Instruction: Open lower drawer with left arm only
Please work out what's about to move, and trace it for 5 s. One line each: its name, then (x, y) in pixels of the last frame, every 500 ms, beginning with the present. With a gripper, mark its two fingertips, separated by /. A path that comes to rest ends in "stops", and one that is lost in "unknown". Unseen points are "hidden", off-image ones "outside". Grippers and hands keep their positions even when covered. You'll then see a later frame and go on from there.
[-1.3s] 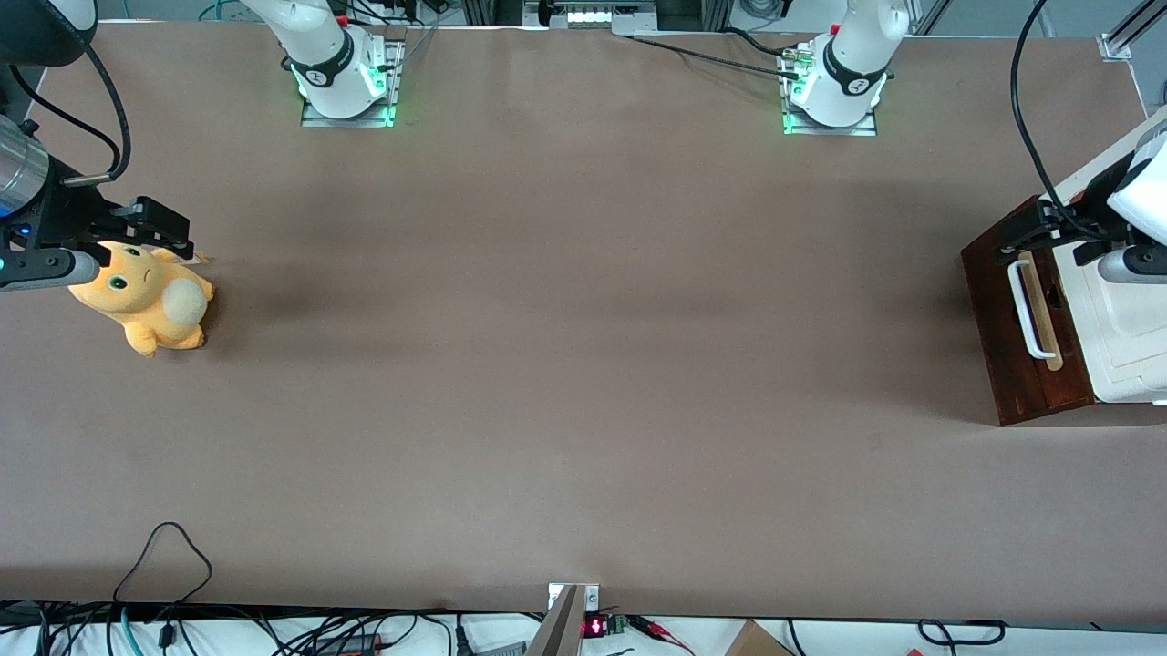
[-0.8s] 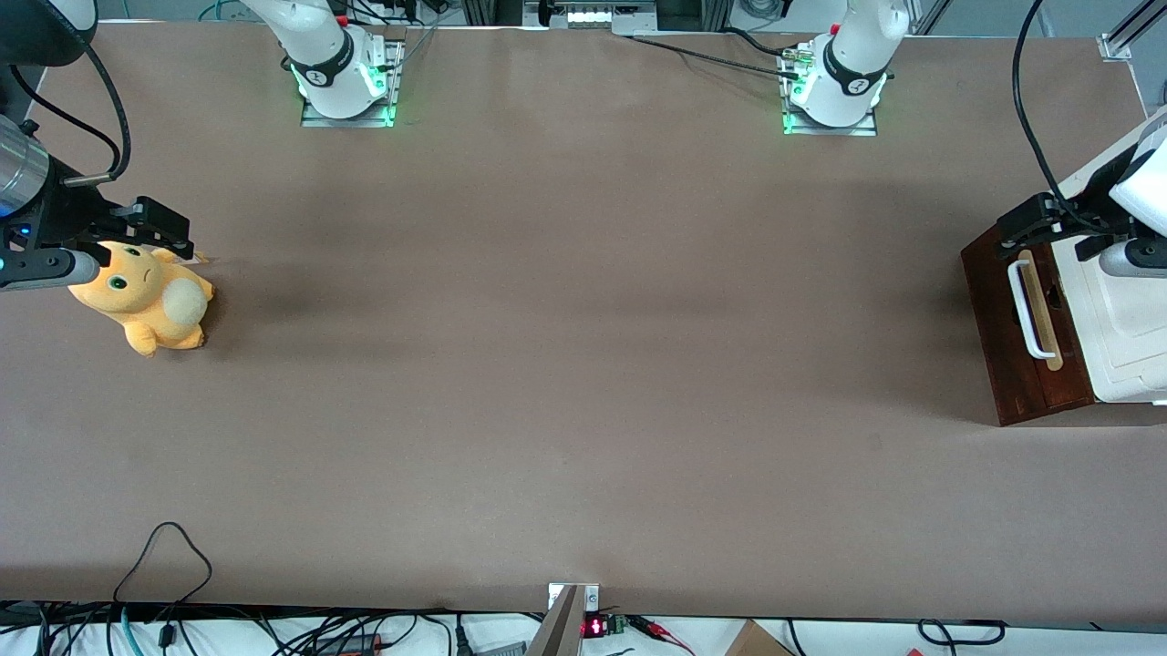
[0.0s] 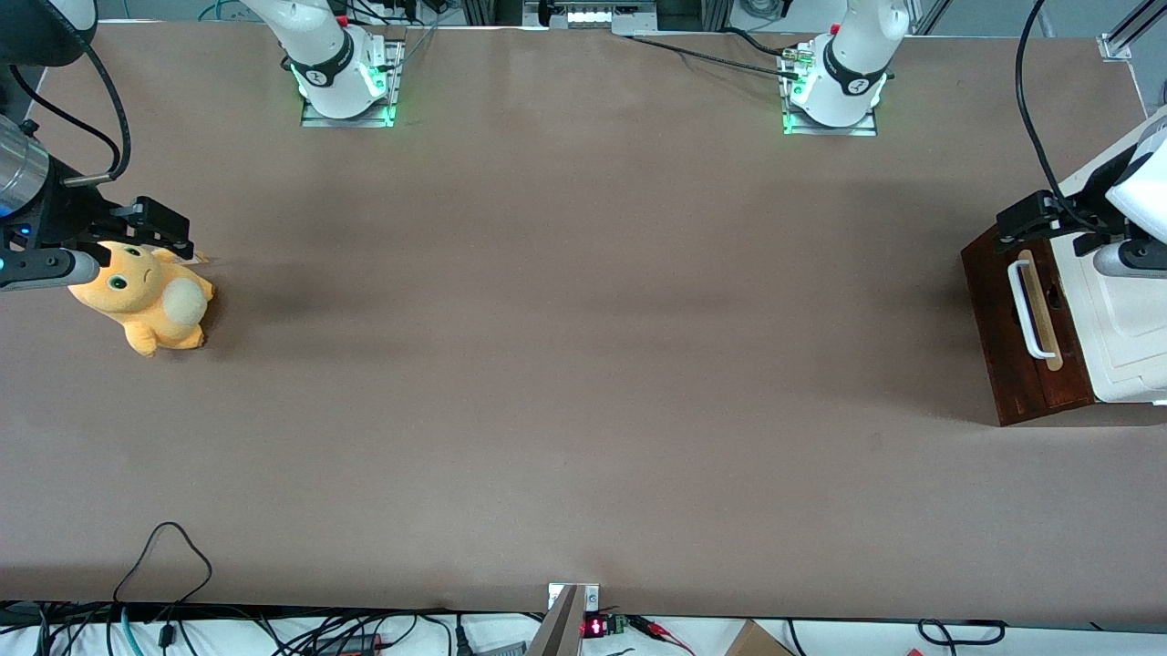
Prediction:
gripper: (996, 246)/(1072, 250) (1022, 251)/(1106, 253) (1026, 269)/(1117, 266) (987, 288)/(1055, 274) (981, 296)/(1032, 283) (978, 309)/(1020, 296) (1009, 318)/(1047, 306) (1019, 316)/(1048, 307) (1027, 313)/(1050, 307) (1031, 313)/(1051, 307) (1037, 312)/(1049, 308)

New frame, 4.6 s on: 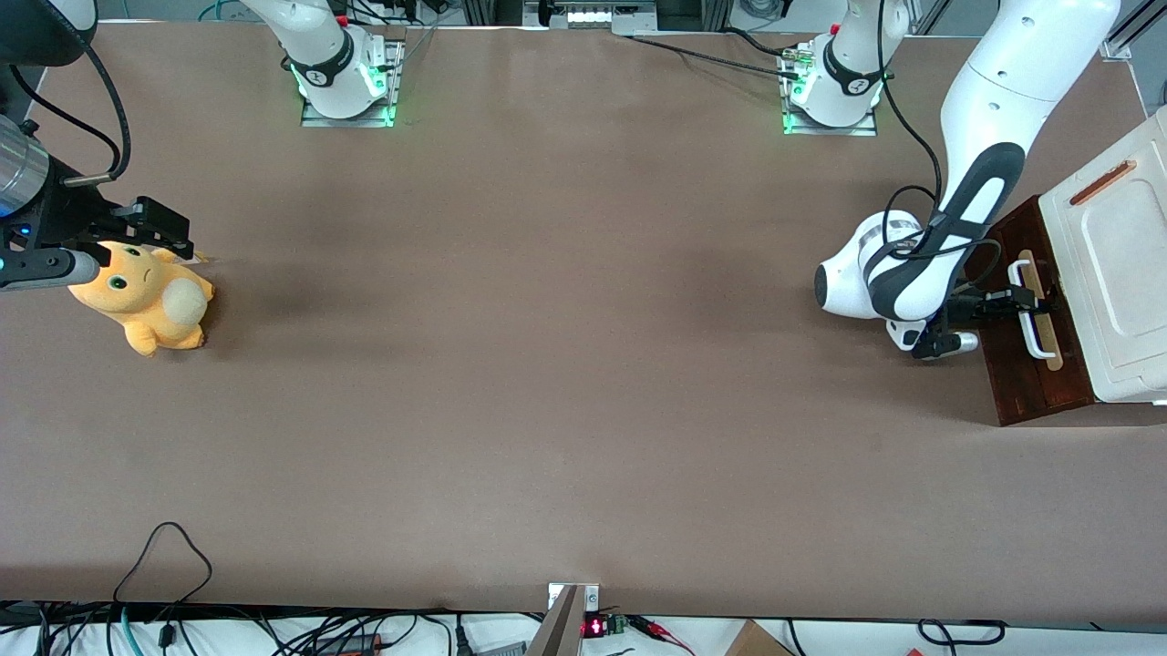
dark wooden drawer with white handle: (1078, 306) (1078, 306) (1078, 306) (1078, 306) (1058, 308) (1033, 309) (1015, 311) stops
gripper: (1033, 312)/(1051, 307) (1036, 312)/(1047, 309) (1037, 312)/(1046, 309) (1037, 312)/(1045, 309) (1014, 316)/(1022, 313) (987, 318)/(995, 316) (968, 320)/(975, 318) (944, 328)/(964, 322) (901, 329)/(948, 318) (893, 314)/(963, 306) (923, 259)/(995, 251)

